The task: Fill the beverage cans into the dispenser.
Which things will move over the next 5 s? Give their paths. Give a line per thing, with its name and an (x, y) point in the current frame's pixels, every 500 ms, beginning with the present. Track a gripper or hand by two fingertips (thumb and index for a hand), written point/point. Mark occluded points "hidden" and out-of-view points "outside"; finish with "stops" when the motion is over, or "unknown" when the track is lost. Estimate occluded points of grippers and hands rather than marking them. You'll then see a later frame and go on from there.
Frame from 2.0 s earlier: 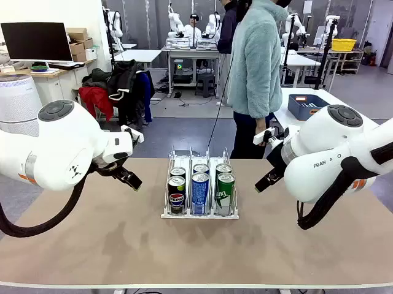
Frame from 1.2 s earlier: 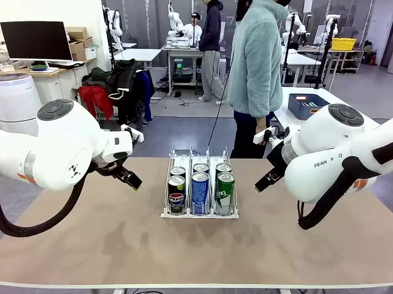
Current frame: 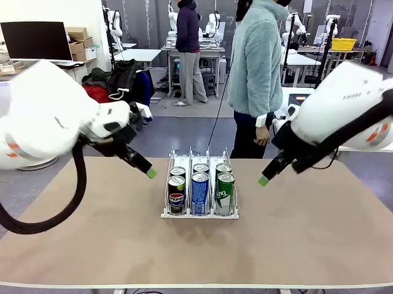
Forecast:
robot's left gripper: (154, 176)/(138, 165) (128, 156)/(120, 144) (103, 142)/(97, 126) (104, 142)/(98, 126) (82, 112)/(85, 96) (78, 97)/(80, 79) stops
robot's right gripper: (275, 174)/(261, 185) (290, 144)/(281, 153) (317, 118)/(314, 129) (314, 119)/(311, 130) (324, 75)/(317, 86) (327, 66)/(319, 76) (328, 65)/(319, 75) stops

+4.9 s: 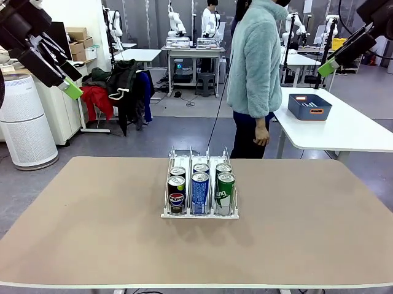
blue Pocari Sweat can: (309, 107) (309, 107) (309, 107) (309, 107) (309, 107) (309, 107) (309, 107) (309, 107) (308, 106) (301, 100) (295, 94)
blue-grey plastic basket: (309, 107) (309, 107) (309, 107) (309, 107) (309, 107) (309, 107) (309, 107) (310, 107) (309, 106) (302, 100) (296, 95)
hand on the left: (268, 142)/(264, 145) (268, 142)/(264, 145) (268, 142)/(264, 145) (268, 142)/(264, 145) (268, 142)/(264, 145) (269, 142)/(265, 145) (269, 142)/(265, 145) (273, 134)/(270, 138) (290, 102)/(290, 108) (288, 98)/(285, 104) (285, 94)/(281, 101)
robot's left gripper: (79, 97)/(80, 79) (79, 96)/(80, 79) (79, 96)/(80, 79) (76, 86)/(77, 68) (76, 82)/(77, 64) (75, 80)/(78, 62) (80, 64)/(78, 50) stops
robot's right gripper: (327, 64)/(319, 75) (329, 55)/(321, 64) (330, 54)/(321, 62) (331, 54)/(323, 60) (332, 53)/(324, 59) (334, 53)/(325, 59) (337, 51)/(329, 57) stops

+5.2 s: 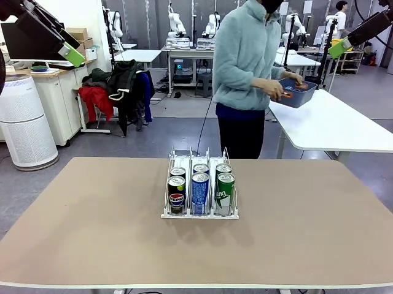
blue Pocari Sweat can: (292, 91) (265, 99) (218, 107) (200, 109) (196, 111) (191, 114) (188, 109) (188, 103) (194, 88) (138, 64) (112, 80)
blue-grey plastic basket: (294, 92) (272, 101) (225, 111) (204, 113) (200, 116) (196, 118) (194, 113) (196, 108) (197, 105) stops
hand on the left: (284, 92)/(279, 99) (249, 94)/(244, 103) (195, 99)/(190, 107) (173, 100)/(166, 107) (168, 104)/(160, 111) (163, 107)/(155, 114) (169, 102)/(162, 109) (193, 97)/(185, 102) (198, 92)/(191, 97) (150, 64)/(143, 76) (128, 77)/(120, 96)
hand on the right: (298, 83)/(303, 83) (292, 92)/(299, 91) (252, 103)/(261, 104) (237, 102)/(245, 110) (232, 102)/(240, 112) (228, 102)/(236, 115) (226, 97)/(235, 111) (228, 89)/(236, 107) (229, 90)/(236, 107) (230, 86)/(238, 102) (228, 88)/(236, 103)

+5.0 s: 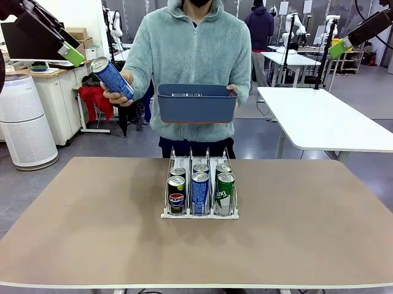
blue Pocari Sweat can: (112, 80) (114, 85) (117, 85) (121, 84) (121, 82) (119, 82) (117, 82) (116, 83) stops
blue-grey plastic basket: (198, 104) (203, 104) (205, 105) (206, 105) (207, 105) stops
dark can with white lettering: (187, 100) (191, 101) (195, 101) (196, 101) stops
hand on the left: (128, 77)/(120, 96) (129, 83)/(122, 102) (133, 83)/(125, 102) (136, 81)/(129, 101) (136, 79)/(128, 99) (134, 79)/(127, 99) (132, 79)/(125, 99) (130, 78)/(124, 99) (128, 77)/(122, 99) (126, 77)/(120, 99) (125, 77)/(120, 99)
hand on the right: (228, 88)/(236, 103) (233, 87)/(241, 102) (237, 89)/(245, 104) (238, 89)/(246, 104) (239, 89)/(247, 104) (239, 90)/(247, 105) stops
robot's left gripper: (81, 63)/(78, 48) (81, 63)/(78, 48) (81, 63)/(78, 49) (86, 70)/(77, 54) (97, 75)/(86, 60) (107, 79)/(96, 66) (108, 76)/(96, 63) (112, 71)/(98, 60) (112, 76)/(98, 66) (114, 82)/(100, 73) (115, 83)/(101, 74)

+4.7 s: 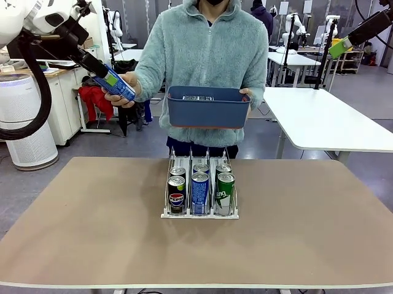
blue Pocari Sweat can: (113, 83) (113, 83) (113, 83) (111, 83) (109, 83) (109, 83) (109, 84) (109, 85) (109, 86) (110, 87) (127, 99)
hand on the left: (125, 77)/(120, 99) (125, 77)/(120, 99) (124, 77)/(120, 100) (122, 77)/(117, 99) (120, 77)/(116, 99) (120, 77)/(117, 99) (122, 78)/(119, 101) (129, 82)/(129, 113) (136, 87)/(138, 124) (159, 86)/(160, 115) (171, 84)/(170, 110)
robot's left gripper: (114, 83)/(100, 74) (115, 83)/(101, 74) (113, 82)/(110, 80) (113, 84)/(104, 78) (112, 82)/(103, 77) (112, 83)/(103, 77) (112, 83)/(103, 77) (112, 83)/(103, 77) (112, 83)/(103, 78) (112, 83)/(103, 78) (129, 92)/(118, 86)

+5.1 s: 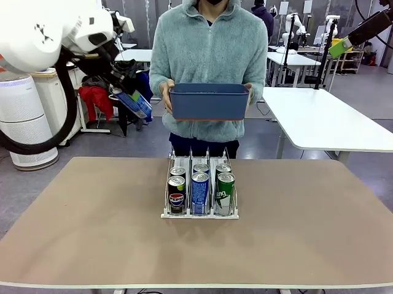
blue Pocari Sweat can: (131, 102) (140, 114) (138, 115) (163, 130) (186, 153) (192, 162) (199, 178) (200, 189) (200, 191) (198, 190) (196, 187)
blue Pocari Sweat can: (200, 194) (200, 194) (200, 194) (200, 194) (200, 194) (200, 194) (200, 194) (200, 194) (200, 194) (200, 190) (200, 185)
robot's left gripper: (135, 96)/(123, 90) (145, 112)/(134, 105) (144, 112)/(132, 106) (171, 130)/(157, 121) (196, 155)/(183, 145) (197, 156)/(184, 146) (208, 176)/(195, 163) (207, 190)/(194, 177) (208, 192)/(196, 179) (209, 192)/(197, 180) (204, 192)/(193, 181)

